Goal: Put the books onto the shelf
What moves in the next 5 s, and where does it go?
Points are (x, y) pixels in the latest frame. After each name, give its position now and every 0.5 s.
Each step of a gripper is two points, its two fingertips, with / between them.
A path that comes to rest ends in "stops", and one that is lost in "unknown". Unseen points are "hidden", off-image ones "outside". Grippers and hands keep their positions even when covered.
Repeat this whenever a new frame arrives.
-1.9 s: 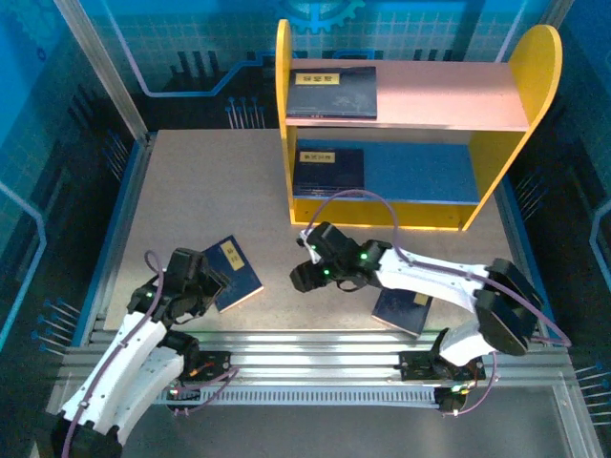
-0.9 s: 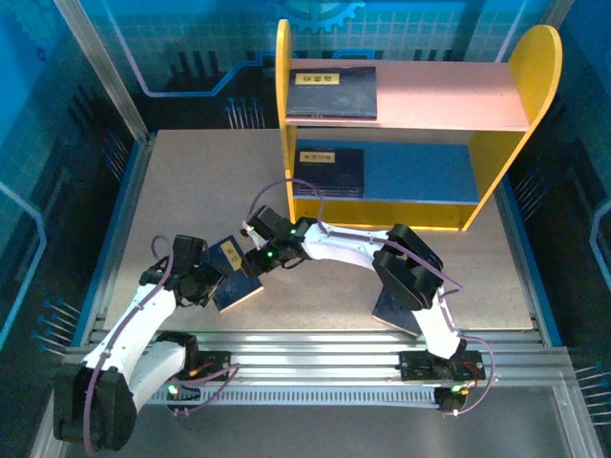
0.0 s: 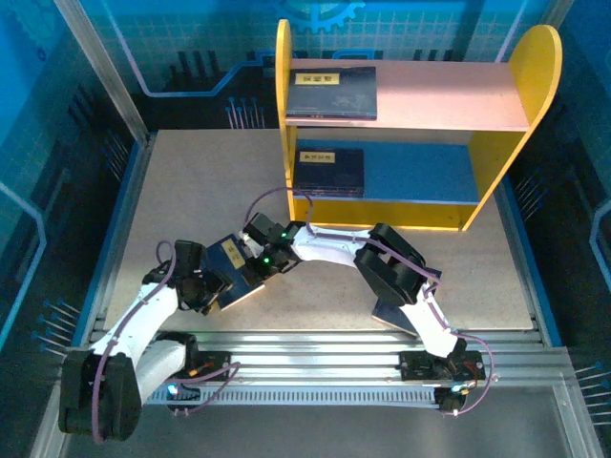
dark blue book with yellow label: (228, 272) (227, 272) (225, 273) (225, 274) (226, 275) (233, 269) (239, 262) (238, 251) (218, 211) (194, 165) (188, 157)
robot's left gripper: (216, 301)/(228, 287) (219, 298)/(232, 285) (216, 288)/(229, 276) (205, 295)/(221, 283) (209, 296)/(224, 284) (220, 284)/(234, 272) (231, 273)/(241, 263) (234, 268)/(236, 266) (221, 219)/(224, 217) (190, 177)/(192, 176) (196, 181)/(197, 180)
robot's right gripper: (250, 279)/(260, 273) (254, 277)/(260, 273) (252, 279)/(257, 275) (253, 279)/(258, 276) (254, 280)/(260, 277) (262, 276)/(268, 273) (264, 275)/(269, 272) (264, 275)/(270, 271) (263, 253)/(274, 248) (249, 217)/(261, 218) (242, 198)/(248, 201)

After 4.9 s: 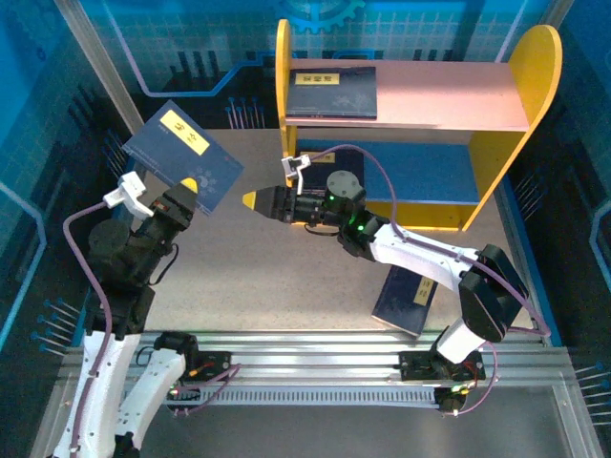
dark blue book with yellow label: (182, 157) (210, 156) (227, 165) (281, 177) (295, 187) (291, 191) (292, 191) (292, 183) (290, 165) (290, 155) (297, 144)
robot's left gripper: (191, 182)/(192, 180) (216, 182)/(217, 181) (212, 188)/(224, 181) (213, 175)/(228, 167) (241, 184)/(251, 184) (247, 193)/(252, 198) (252, 200)/(252, 201) (252, 193)/(253, 194) (252, 175)/(252, 176) (251, 167)/(251, 168) (253, 162)/(254, 163)
robot's right gripper: (245, 200)/(252, 202) (231, 193)/(235, 194) (247, 198)/(248, 198) (301, 206)/(303, 205) (322, 212)/(323, 210) (320, 214)/(321, 213) (320, 214)/(321, 212) (324, 205)/(330, 198) (338, 188)/(345, 185) (338, 180)/(341, 178) (338, 176)/(339, 175)

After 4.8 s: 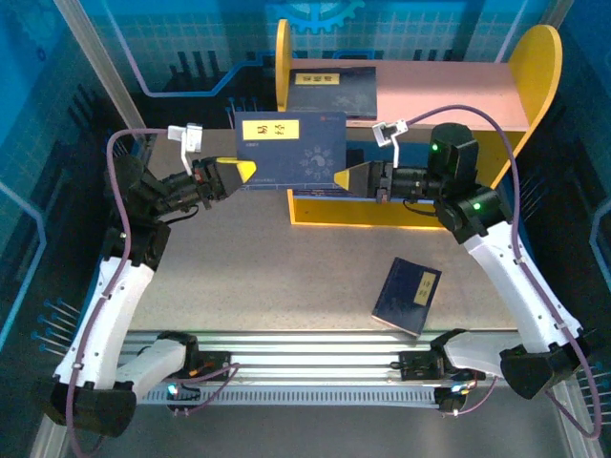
dark blue book with yellow label: (291, 151) (305, 133) (352, 75) (348, 62) (336, 71) (333, 76) stops
robot's left gripper: (254, 164)/(254, 165) (254, 159)/(257, 164) (248, 166)/(254, 172) (244, 175)/(250, 181) stops
robot's right gripper: (337, 178)/(338, 178) (350, 163)/(351, 163) (393, 113)/(393, 113) (387, 90)/(387, 91) (374, 99)/(374, 99) stops

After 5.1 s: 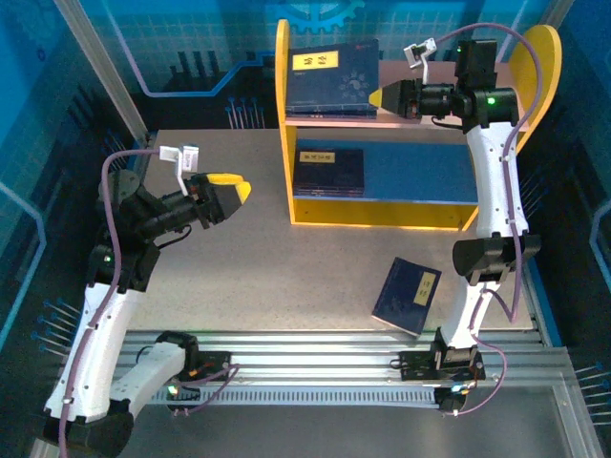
dark blue book with yellow label: (332, 77) (333, 77) (333, 76) (332, 77) (331, 82) (332, 87) stops

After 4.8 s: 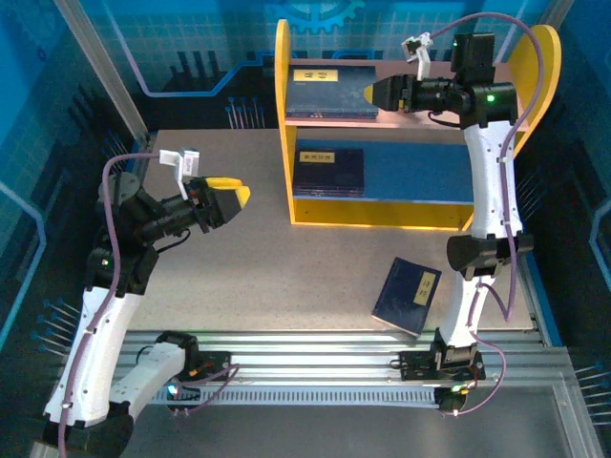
dark blue book with yellow label: (407, 295) (407, 295) (407, 295) (407, 295) (407, 295) (407, 295) (407, 295) (407, 295) (407, 295) (405, 294) (377, 279)
robot's left gripper: (241, 183)/(249, 190) (241, 183)/(248, 189) (241, 183)/(248, 189) (241, 183)/(249, 189) (264, 201)/(271, 202) (315, 265)/(326, 262) (350, 270)/(362, 269) (344, 272)/(357, 271) (337, 274)/(351, 273) (331, 277)/(345, 276) (311, 280)/(326, 278)
robot's right gripper: (364, 95)/(377, 95) (362, 95)/(375, 95) (365, 95)/(378, 95) (375, 98)/(388, 97) (397, 166)/(419, 164) (410, 287)/(432, 297) (421, 298)/(444, 312) (417, 302)/(440, 313) (412, 302)/(434, 312) (404, 301)/(426, 309) (376, 291)/(397, 293)

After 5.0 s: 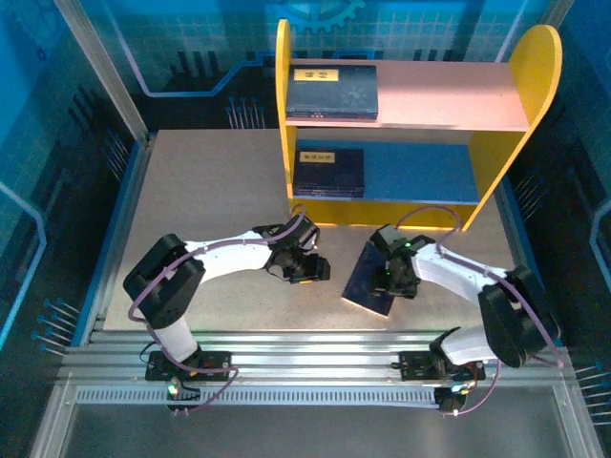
dark blue book with yellow label: (377, 279) (363, 275) (349, 272) (336, 270) (325, 272) (314, 275) (307, 280) (306, 281) (312, 276) (316, 213) (319, 149)
robot's left gripper: (311, 280)/(326, 278) (292, 278)/(308, 276) (299, 273)/(314, 272) (313, 290)/(328, 290) (300, 273)/(317, 274) (289, 270)/(306, 271) (281, 274)/(298, 276) (285, 278)/(300, 277) (304, 274)/(314, 274) (303, 273)/(306, 273) (313, 196)/(315, 196)
robot's right gripper: (377, 291)/(398, 294) (338, 287)/(359, 286) (356, 278)/(376, 280) (351, 278)/(371, 280) (354, 278)/(369, 279) (330, 282)/(338, 281) (329, 281)/(335, 280) (327, 281)/(333, 280) (325, 280)/(330, 279) (325, 280)/(336, 278) (357, 219)/(372, 217)

